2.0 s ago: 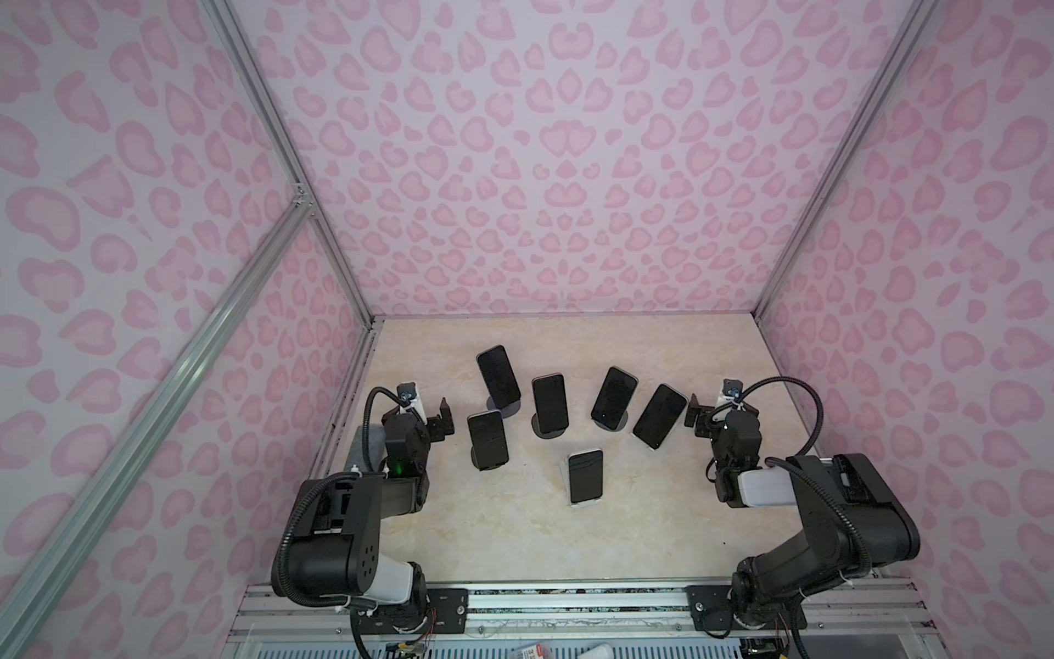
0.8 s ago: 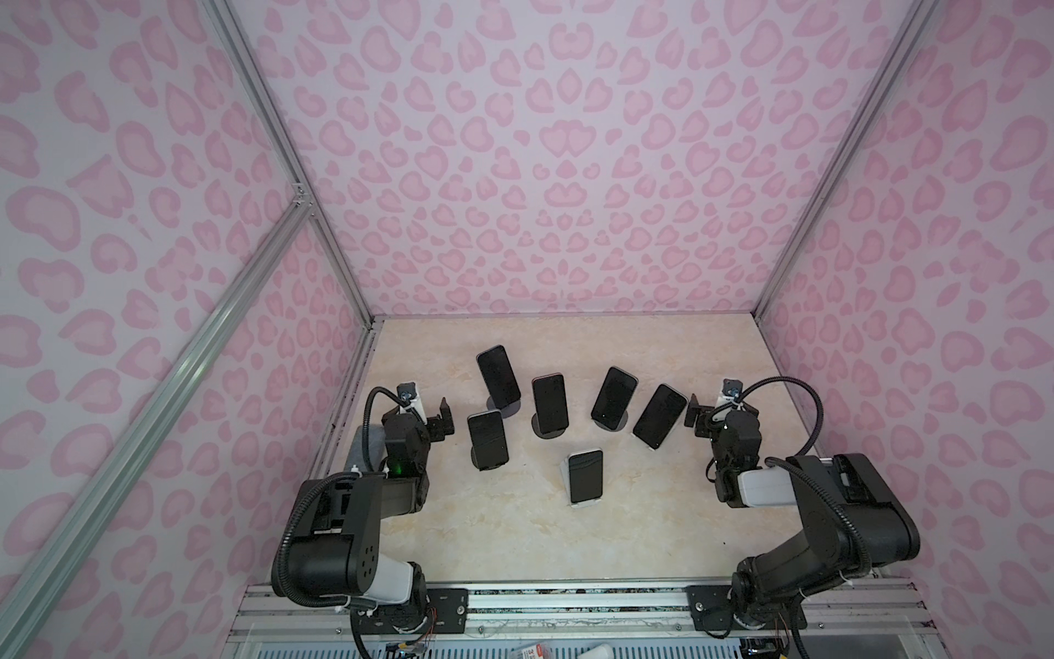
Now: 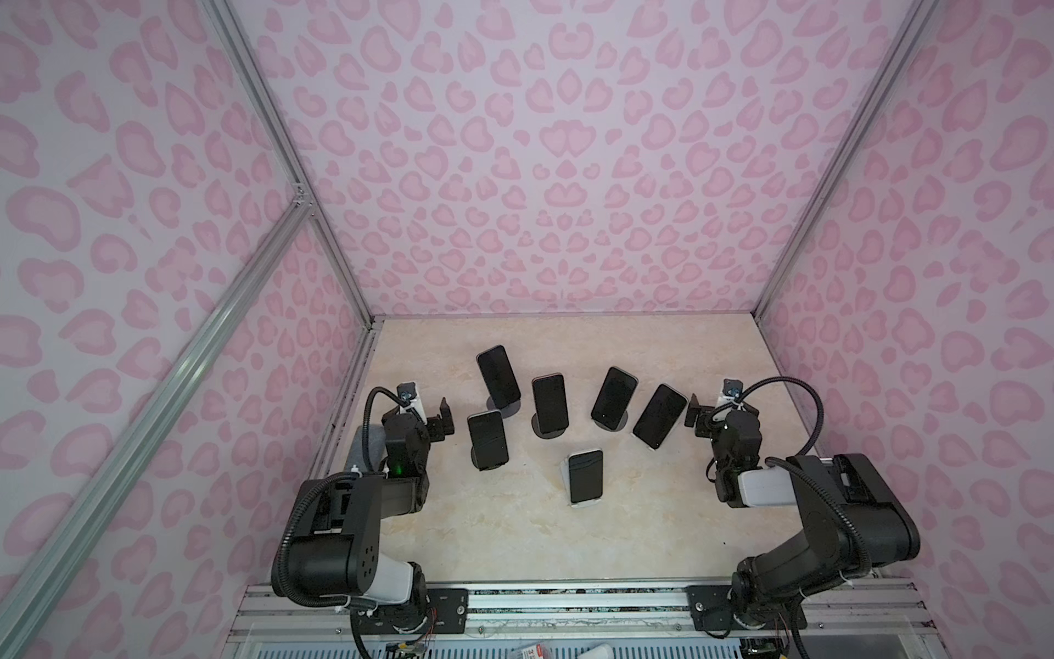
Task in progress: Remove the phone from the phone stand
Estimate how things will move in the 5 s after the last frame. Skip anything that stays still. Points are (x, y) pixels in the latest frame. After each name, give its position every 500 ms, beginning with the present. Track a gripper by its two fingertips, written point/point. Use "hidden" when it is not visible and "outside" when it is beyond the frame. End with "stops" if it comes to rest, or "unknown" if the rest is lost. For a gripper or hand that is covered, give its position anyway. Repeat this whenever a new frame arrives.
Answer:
robot's left gripper: (404, 405)/(445, 401) (402, 396)/(443, 391) (386, 335)/(433, 333) (373, 345)/(412, 323) (415, 364)/(444, 342) (456, 369)/(486, 355) (486, 375)/(515, 368) (496, 378)/(525, 373) stops
robot's right gripper: (694, 396)/(738, 401) (715, 385)/(760, 397) (747, 341)/(793, 363) (722, 356)/(760, 377) (665, 392)/(705, 397) (610, 425)/(654, 422) (572, 437)/(615, 432) (565, 450)/(609, 443) (562, 454)/(606, 446) (561, 457)/(602, 450) (564, 461)/(599, 455)

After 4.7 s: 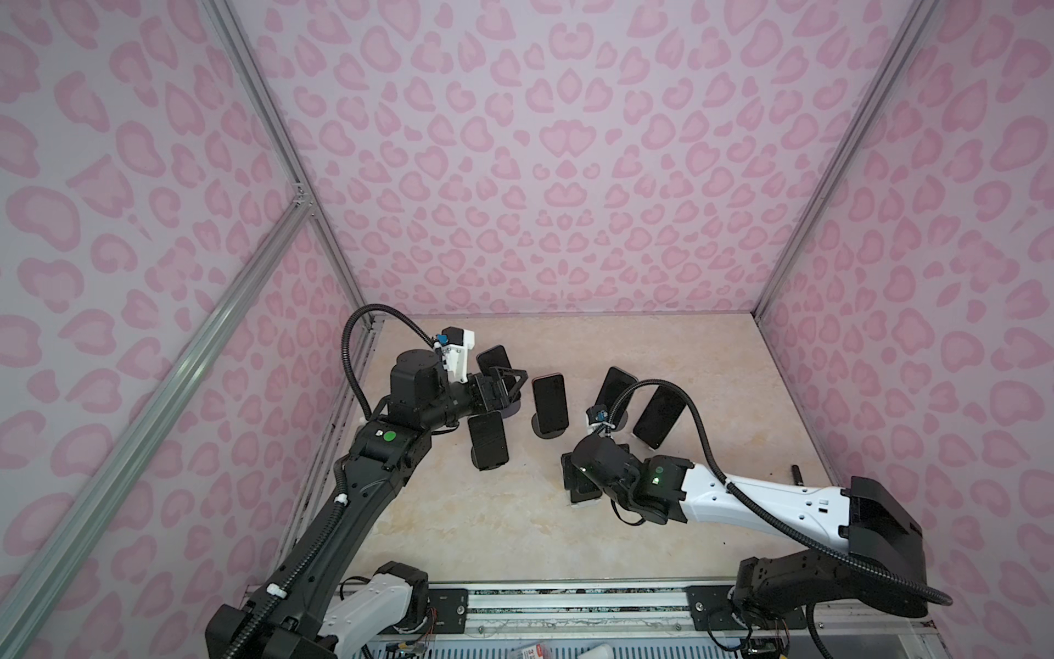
black phone: (585, 476) (585, 476) (588, 473) (619, 474) (652, 487) (653, 504) (650, 506) (645, 506) stops
robot's left gripper: (497, 381)/(526, 375) (497, 381)/(526, 376) (501, 382)/(529, 377) (534, 402)/(564, 404) (542, 408)/(571, 414) stops
robot's right gripper: (562, 460)/(602, 453) (566, 461)/(599, 455) (565, 459)/(597, 451) (597, 446)/(632, 439) (639, 476)/(672, 468) (633, 491)/(666, 484) (628, 483)/(660, 479) (622, 480)/(653, 478) stops

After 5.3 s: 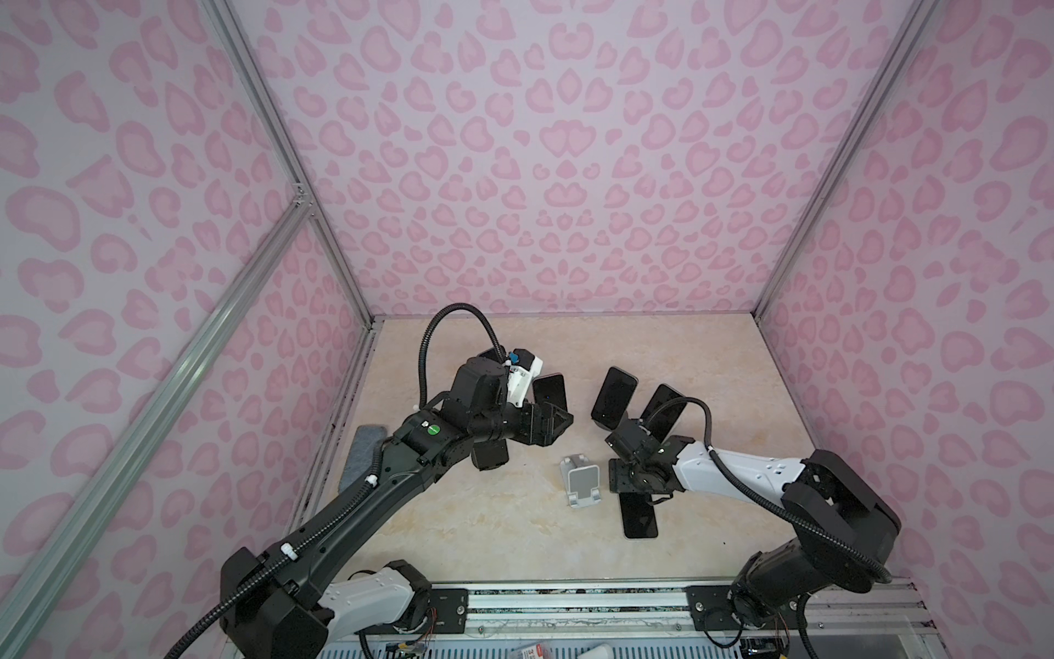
white phone stand: (580, 479) (580, 479) (580, 479) (580, 479) (580, 479) (580, 479) hidden (629, 382) (682, 337) (721, 361) (718, 389)
robot's left gripper: (543, 412)/(573, 420) (541, 411)/(572, 419) (517, 398)/(552, 405) (449, 391)/(496, 384) (431, 393)/(478, 378) (433, 391)/(480, 377) (436, 391)/(481, 377) (466, 388)/(509, 381) (519, 396)/(553, 400) stops
robot's right gripper: (614, 480)/(648, 480) (609, 470)/(644, 473) (612, 457)/(650, 459) (579, 474)/(618, 466) (564, 474)/(601, 466) (567, 477)/(598, 473) (570, 469)/(599, 464) (598, 424)/(630, 419) (675, 330)/(710, 333) (712, 354)/(743, 360) (704, 381)/(731, 387)

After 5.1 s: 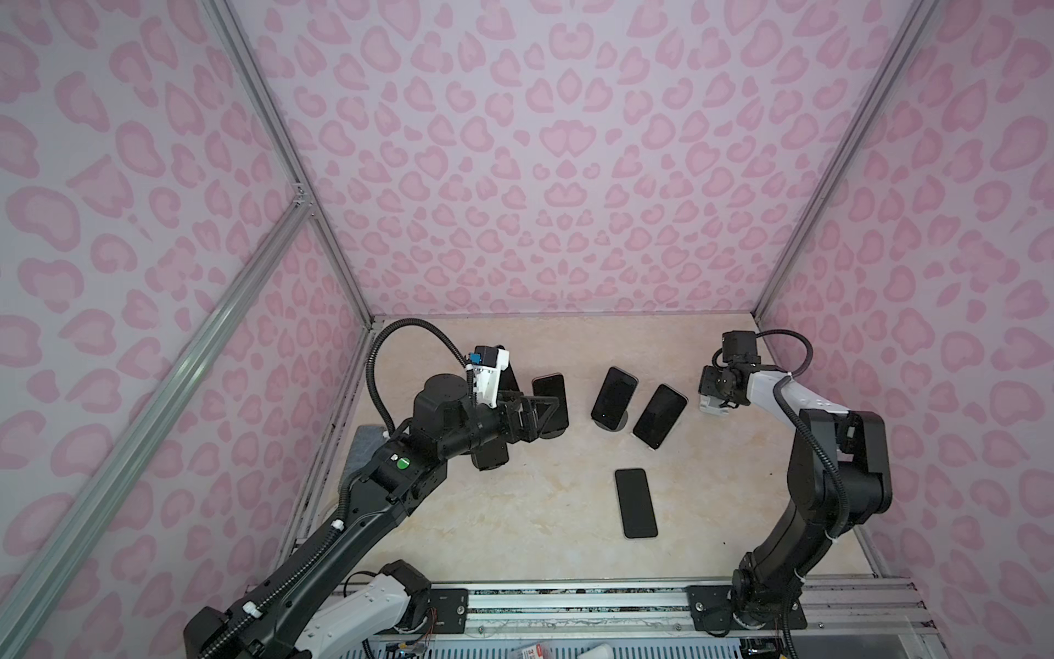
robot's left gripper: (525, 396)/(558, 402) (511, 391)/(547, 396) (474, 382)/(517, 383) (450, 406)/(495, 398) (458, 430)/(504, 424) (459, 437)/(504, 430) (467, 434)/(511, 426) (467, 435)/(510, 426) (463, 430)/(507, 421) (468, 425)/(503, 418) (468, 422)/(501, 416)
robot's right gripper: (706, 384)/(733, 390) (710, 377)/(747, 388) (700, 375)/(738, 387) (682, 388)/(715, 399) (679, 388)/(710, 401) stops

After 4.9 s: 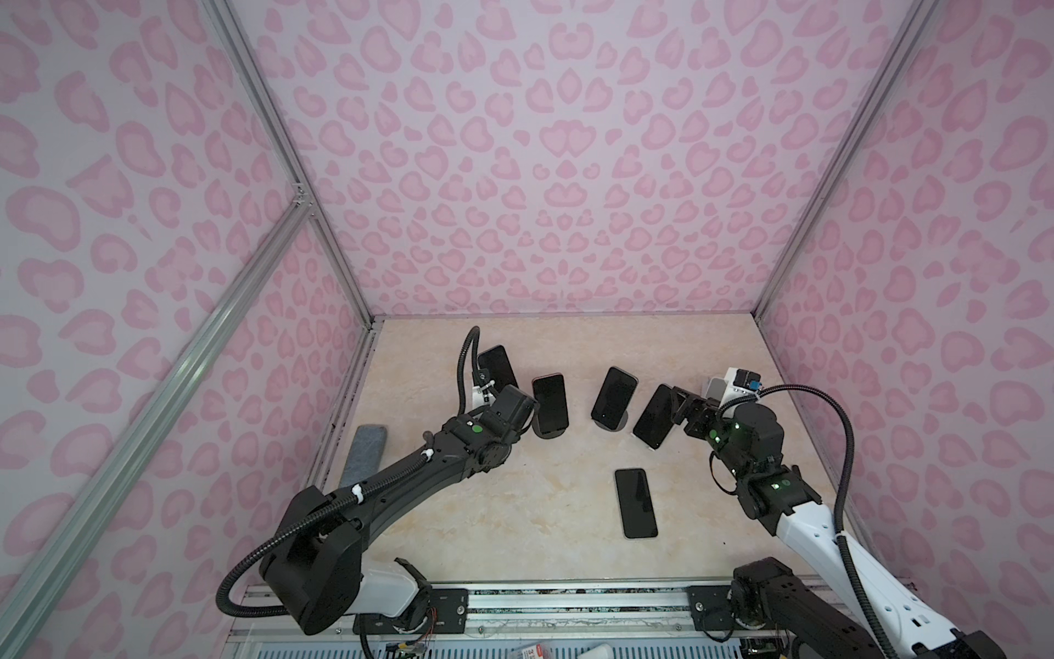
black phone: hidden hidden hidden (538, 466) (560, 479) (585, 495) (587, 502) (589, 508) (594, 508) stops
robot's left gripper: (469, 422)/(502, 416) (467, 419)/(501, 415) (477, 417)/(512, 414) (502, 431)/(538, 431) (548, 460)/(583, 461) (572, 471)/(606, 473) (571, 477)/(605, 479) (575, 480)/(608, 481) stops
robot's right gripper: (673, 389)/(706, 400) (672, 390)/(705, 400) (670, 391)/(703, 401) (669, 391)/(702, 400) (670, 392)/(703, 401) (638, 411)/(665, 413) (655, 423)/(684, 428) stops

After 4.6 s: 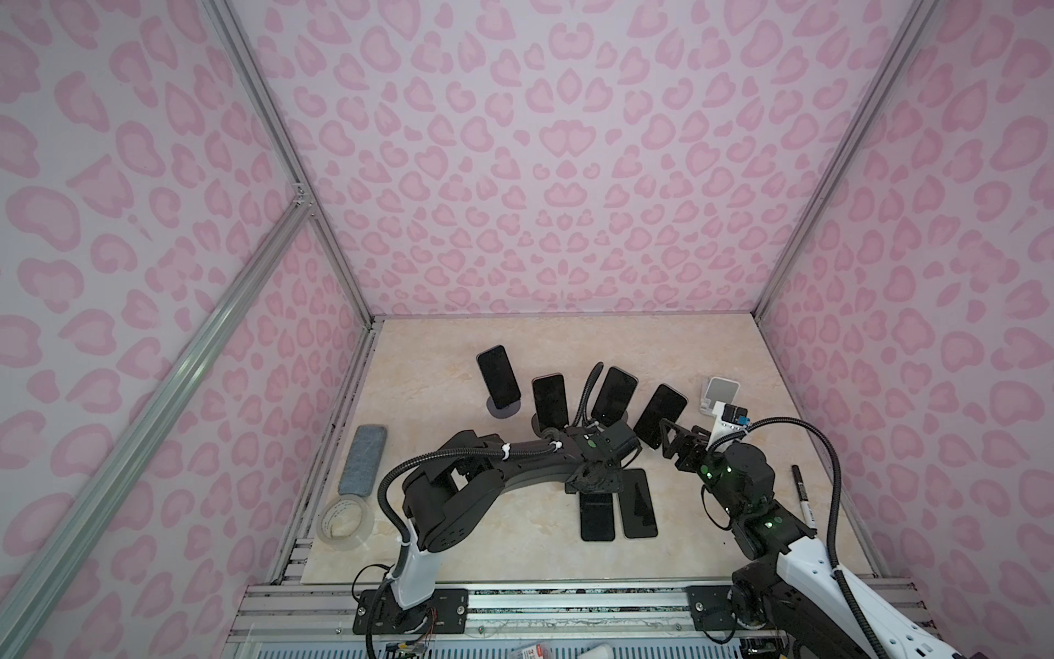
robot's left gripper: (580, 483)/(613, 482) (581, 484)/(613, 482) (580, 483)/(616, 481) (572, 431)/(615, 431) (462, 439)/(507, 435) (463, 443)/(505, 440) (469, 441)/(507, 436) (468, 443)/(502, 437) (466, 438)/(500, 432) (464, 442)/(500, 434) (472, 442)/(499, 434)

